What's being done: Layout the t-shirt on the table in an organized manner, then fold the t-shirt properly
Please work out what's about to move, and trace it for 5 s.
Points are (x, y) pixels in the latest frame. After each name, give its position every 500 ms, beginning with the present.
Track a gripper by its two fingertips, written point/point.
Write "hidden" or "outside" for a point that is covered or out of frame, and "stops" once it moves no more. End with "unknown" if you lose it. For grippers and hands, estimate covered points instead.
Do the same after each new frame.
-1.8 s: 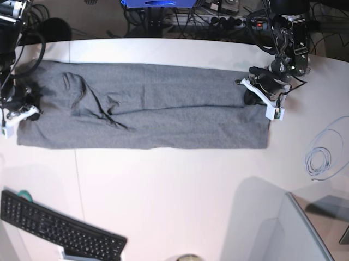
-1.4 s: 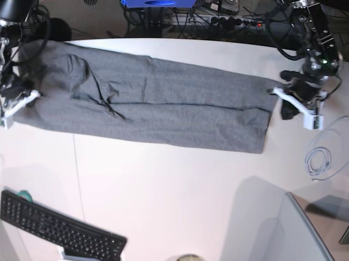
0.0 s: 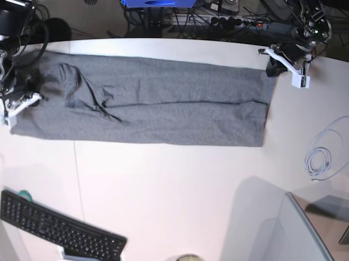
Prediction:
grey t-shirt: (140, 99) (140, 99) (140, 99) (140, 99) (140, 99) (141, 99) (150, 98) (153, 98) (138, 98) (136, 98) (134, 98)
robot's left gripper: (269, 76)/(269, 76) (301, 104)/(291, 104) (298, 102)/(275, 106) (289, 116)/(265, 118) (274, 114)/(251, 117) (260, 112)/(258, 112) (284, 110)/(283, 111) (244, 112)/(242, 111) (196, 111)/(193, 110) (183, 112)/(181, 111) (174, 110)/(172, 109)
robot's right gripper: (34, 105)/(34, 105) (37, 103)/(37, 103) (41, 99)/(40, 99) (41, 99)/(41, 99) (43, 93)/(43, 93) (43, 94)/(43, 94) (41, 97)/(41, 97) (41, 99)/(40, 99) stops

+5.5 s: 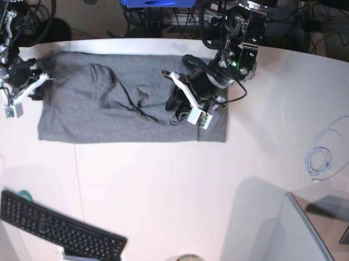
grey t-shirt: (133, 98) (133, 98) (133, 98) (133, 98) (133, 98) (133, 98) (133, 98) (133, 98) (133, 98) (134, 98) (142, 101)
robot's left gripper: (171, 110)/(168, 108) (176, 112)/(162, 106) (142, 106)/(127, 95) (175, 105)/(175, 105) (158, 148)/(158, 148) (239, 109)/(239, 109) (268, 90)/(267, 90) (250, 102)/(250, 102) (235, 103)/(234, 103) (233, 103)/(233, 103) (226, 107)/(226, 107)
robot's right gripper: (40, 102)/(40, 102) (40, 100)/(40, 100) (40, 100)/(40, 100) (40, 100)/(40, 100) (40, 102)/(40, 102) (55, 119)/(40, 115) (47, 123)/(33, 112) (55, 106)/(42, 98) (70, 106)/(57, 100) (68, 110)/(63, 108) (70, 121)/(69, 121)

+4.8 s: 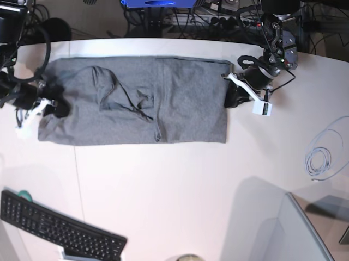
grey t-shirt: (134, 101) (157, 101) (176, 100) (180, 100) (183, 99) stops
robot's left gripper: (226, 106)/(226, 106) (226, 106)/(226, 106) (225, 105)/(225, 105) (225, 104)/(225, 104) (225, 106)/(225, 106) (235, 99)/(235, 99) (231, 96)/(231, 96) (227, 95)/(227, 95) (228, 96)/(228, 96) (235, 98)/(235, 98) (301, 75)/(301, 75)
robot's right gripper: (65, 118)/(64, 117) (111, 120)/(110, 120) (166, 112)/(165, 112) (193, 113)/(192, 113) (202, 113)/(202, 113) (207, 108)/(206, 108) (208, 116)/(208, 116) (209, 119)/(208, 119) (208, 117)/(207, 118) (210, 115)/(208, 115) (225, 116)/(208, 118)

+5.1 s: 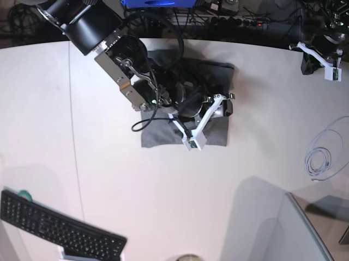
robot's left gripper: (304, 73)/(304, 73) (305, 73)/(305, 73) (305, 72)/(305, 72) (305, 75)/(305, 75) (305, 75)/(305, 75) (305, 76)/(305, 76) (297, 79)/(297, 79) (287, 119)/(270, 119) (256, 136)/(237, 136) (239, 140)/(236, 141) (238, 152)/(237, 152)
robot's right gripper: (228, 116)/(211, 118) (257, 117)/(239, 124) (182, 135)/(182, 135) (155, 127)/(154, 127) (205, 90)/(205, 90) (225, 62)/(225, 62) (210, 109)/(210, 109) (187, 115)/(187, 116) (181, 112)/(180, 112) (177, 111)/(176, 111) (177, 111)/(176, 111)

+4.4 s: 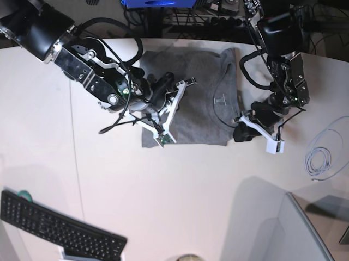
grey t-shirt: (190, 98) (192, 101) (193, 104) (192, 104) (193, 107) (194, 107) (194, 106) (194, 106) (191, 106) (188, 107) (184, 108)
robot's left gripper: (241, 140)/(236, 140) (239, 148)/(238, 148) (226, 164)/(225, 164) (219, 165)/(218, 165) (248, 165)/(231, 168) (281, 114)/(253, 114) (283, 103)/(255, 103) (302, 102)/(275, 104) (320, 89)/(294, 94) (318, 92)/(292, 96) (271, 123)/(240, 114)
robot's right gripper: (177, 111)/(176, 111) (177, 111)/(176, 111) (177, 111)/(176, 111) (176, 111)/(176, 111) (176, 120)/(176, 121) (156, 145)/(155, 145) (157, 120)/(157, 120) (156, 126)/(155, 126) (133, 137)/(133, 137) (163, 133)/(163, 133) (155, 105)/(155, 105)

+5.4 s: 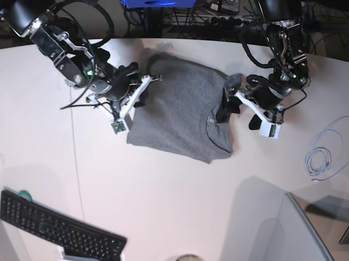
grey t-shirt: (183, 108) (179, 108) (178, 108) (173, 104) (164, 99) (157, 94) (156, 90) (155, 87) stops
robot's left gripper: (248, 128)/(219, 121) (221, 121)/(195, 114) (212, 124)/(211, 123) (184, 131)/(184, 129) (158, 121)/(158, 119) (156, 121)/(157, 118) (154, 137)/(157, 111) (145, 155)/(151, 117) (175, 161)/(170, 146) (189, 96)/(189, 96) (187, 63)/(187, 63)
robot's right gripper: (141, 108)/(141, 108) (135, 113)/(135, 113) (102, 122)/(102, 122) (59, 117)/(59, 117) (52, 103)/(52, 103) (54, 103)/(54, 103) (57, 103)/(56, 103) (57, 103)/(57, 102) (93, 97)/(93, 97) (127, 76)/(126, 76) (116, 66)/(116, 66)

